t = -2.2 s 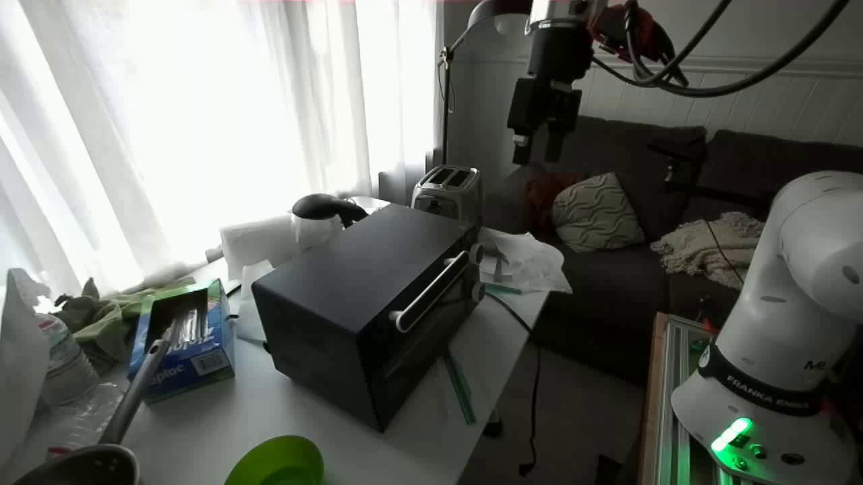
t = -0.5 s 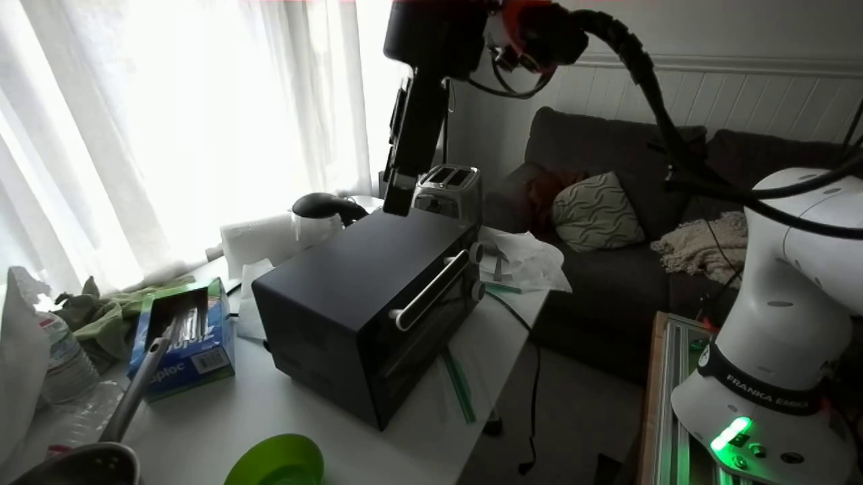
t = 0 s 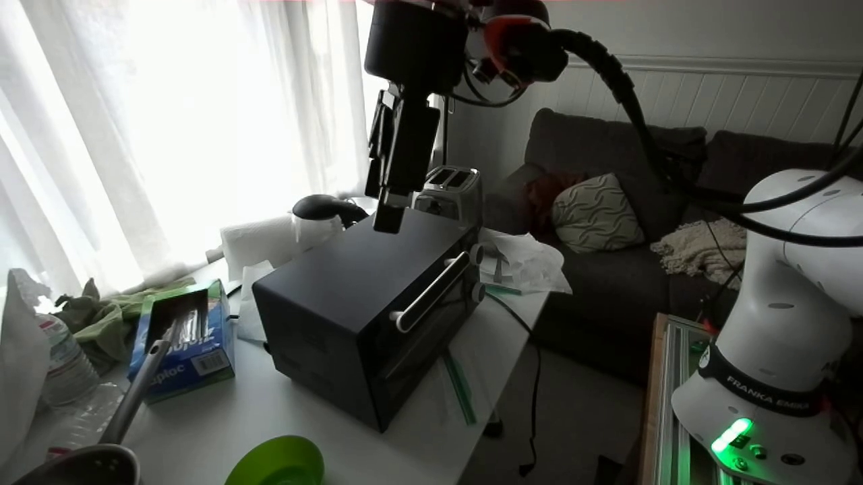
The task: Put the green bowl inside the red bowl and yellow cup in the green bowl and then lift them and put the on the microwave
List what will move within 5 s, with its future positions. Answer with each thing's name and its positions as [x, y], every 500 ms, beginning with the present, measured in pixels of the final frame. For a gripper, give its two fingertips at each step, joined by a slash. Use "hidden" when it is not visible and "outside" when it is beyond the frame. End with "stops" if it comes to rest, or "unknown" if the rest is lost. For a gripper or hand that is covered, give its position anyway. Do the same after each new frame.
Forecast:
gripper: [375, 194]/[384, 227] [352, 220]/[393, 266] [353, 271]/[418, 322] [353, 269]/[417, 321] [353, 269]/[417, 321] [353, 269]/[417, 321] [354, 279]/[420, 331] [346, 333]/[417, 391] [335, 388]/[404, 446] [328, 409]/[392, 463] [325, 421]/[393, 472]

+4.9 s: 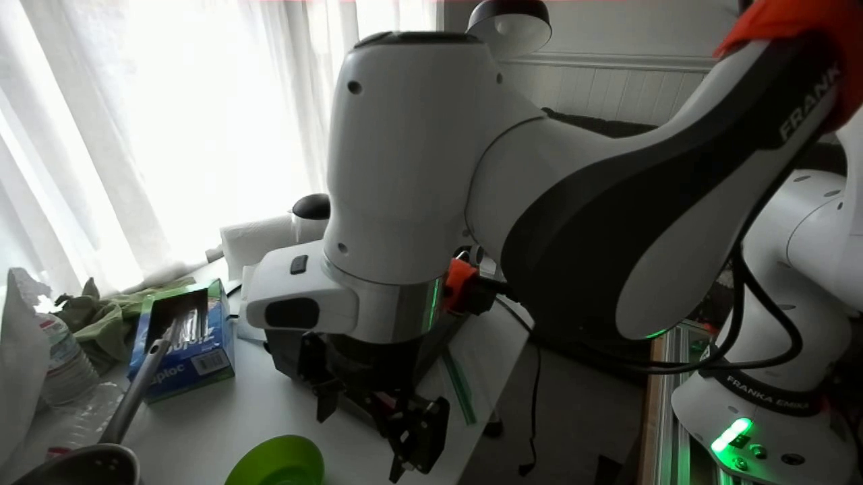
green bowl: [274, 473] [274, 473] [274, 473] [274, 473] [274, 473] [274, 473] [274, 473] [242, 459] [222, 450] hidden hidden
gripper: [328, 414]/[393, 467] [307, 447]/outside [290, 477]/outside [285, 472]/outside [290, 475]/outside outside outside [296, 468]/[298, 469] [260, 460]/[263, 461] outside outside

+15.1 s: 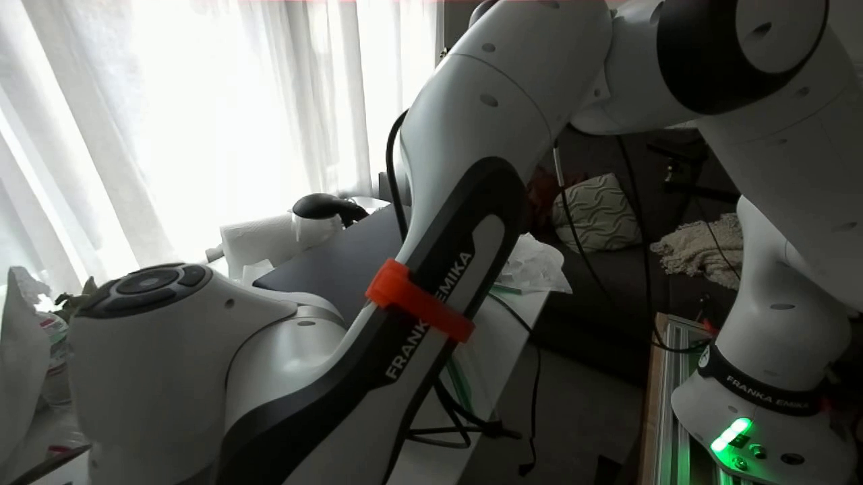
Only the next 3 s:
green bowl: hidden [140, 481] [166, 418] [238, 321] [307, 272] [331, 269] [355, 265]
yellow cup: hidden [156, 463] [182, 395] [247, 303] [309, 255] [330, 252] [350, 249]
red bowl: hidden hidden [170, 430] [241, 335] [310, 284] [333, 281] [356, 278]
gripper: outside outside [224, 418]/[231, 422] [277, 335]/[283, 340] [330, 293]/[333, 298] [367, 281]/[368, 287] [361, 250]/[364, 280]

